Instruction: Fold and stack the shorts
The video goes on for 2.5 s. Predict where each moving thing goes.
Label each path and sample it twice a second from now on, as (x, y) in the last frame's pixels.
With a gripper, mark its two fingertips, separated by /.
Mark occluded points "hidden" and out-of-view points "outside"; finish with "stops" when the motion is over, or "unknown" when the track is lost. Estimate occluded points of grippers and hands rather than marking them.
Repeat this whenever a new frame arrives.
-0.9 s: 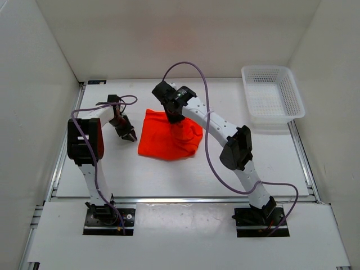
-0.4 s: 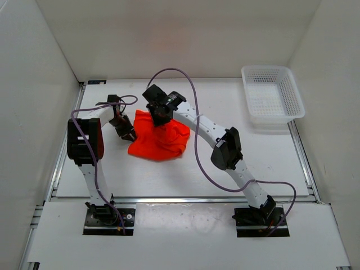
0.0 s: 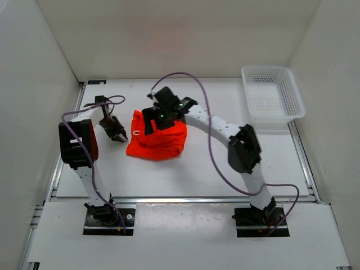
robot's left gripper: (123, 141)/(127, 138) (124, 123)/(140, 116) (145, 133)/(146, 133) (124, 132)/(138, 126) (113, 126)/(127, 119) (105, 119)/(122, 110)
robot's right gripper: (146, 133)/(160, 128) (198, 129)/(208, 130) (203, 130)/(214, 132) (205, 132)/(218, 134) (210, 129)/(228, 131) (238, 120)/(259, 126)

